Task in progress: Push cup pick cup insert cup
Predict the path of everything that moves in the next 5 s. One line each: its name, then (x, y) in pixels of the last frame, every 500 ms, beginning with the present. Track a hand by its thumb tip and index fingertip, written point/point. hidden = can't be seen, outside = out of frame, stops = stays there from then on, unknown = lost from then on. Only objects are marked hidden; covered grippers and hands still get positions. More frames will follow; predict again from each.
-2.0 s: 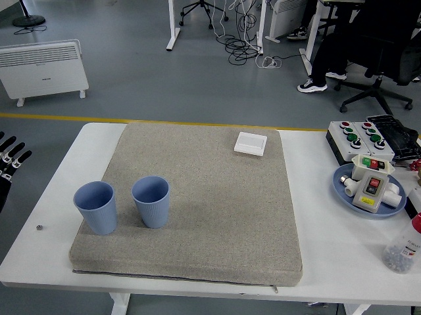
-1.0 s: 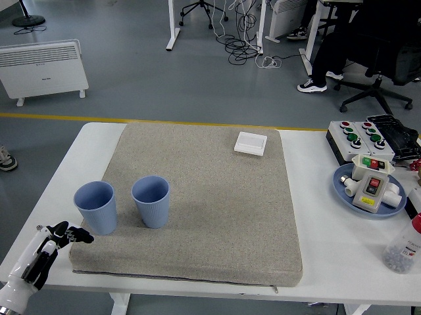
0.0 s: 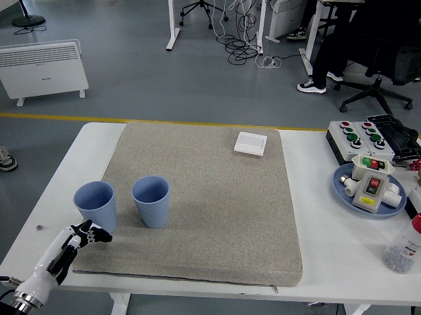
blue ribbed plastic cup: (96, 207) (97, 206) (98, 204) (101, 199) (105, 193) (108, 188) (110, 184) (112, 180) (112, 178) (113, 176) (114, 173)
white and black robot hand: (90, 221)/(111, 238) (93, 215)/(111, 233) (94, 214)/(110, 231) (96, 208)/(111, 225) (101, 198)/(116, 215) (105, 191)/(120, 209) (109, 188)/(124, 206) (113, 185)/(127, 202) (114, 183)/(128, 200) (118, 181)/(130, 198) (119, 176)/(131, 192)

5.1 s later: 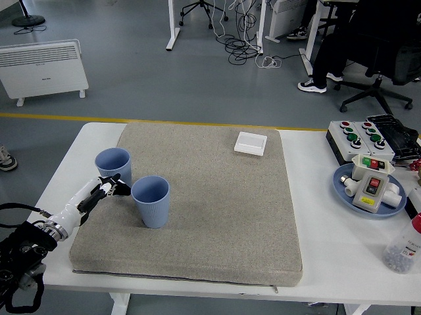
blue ribbed plastic cup: (151, 201) (151, 201) (151, 201) (151, 201) (151, 201) (151, 201) (152, 202) (152, 202) (151, 195) (138, 146) (120, 126)
white and black robot hand: (119, 175)/(131, 191) (116, 173)/(128, 190) (109, 156)/(123, 167) (122, 151)/(135, 147) (167, 215)/(178, 173) (164, 218)/(179, 171) (156, 217)/(173, 174) (154, 214)/(173, 182) (154, 206)/(172, 174) (142, 157)/(157, 122) (126, 137)/(137, 103)

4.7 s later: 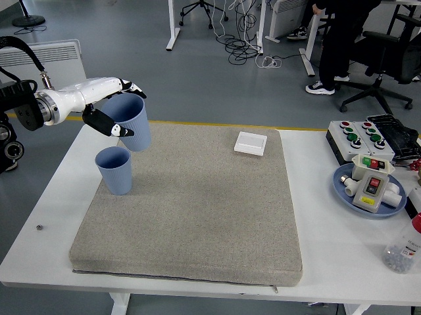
blue ribbed plastic cup: (128, 121) (114, 129) (108, 133) (103, 136) (103, 139) (108, 141) (113, 164) stops
white and black robot hand: (134, 133)/(146, 97) (121, 140)/(131, 106) (114, 142)/(124, 110) (110, 145)/(119, 114) (110, 149)/(119, 118) (114, 152)/(124, 121) (124, 151)/(123, 120) (126, 113)/(119, 77) (94, 82)/(95, 64) (44, 70)/(62, 83) (0, 135)/(1, 126)

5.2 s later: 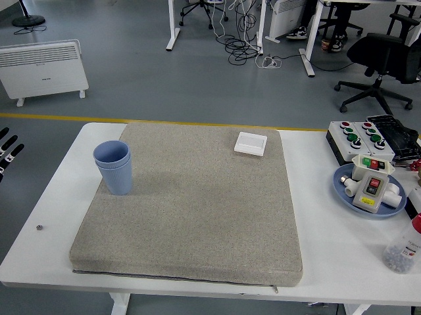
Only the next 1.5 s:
white and black robot hand: (0, 135)/(1, 126) (0, 155)/(5, 145) (0, 156)/(2, 145) (0, 157)/(0, 147)

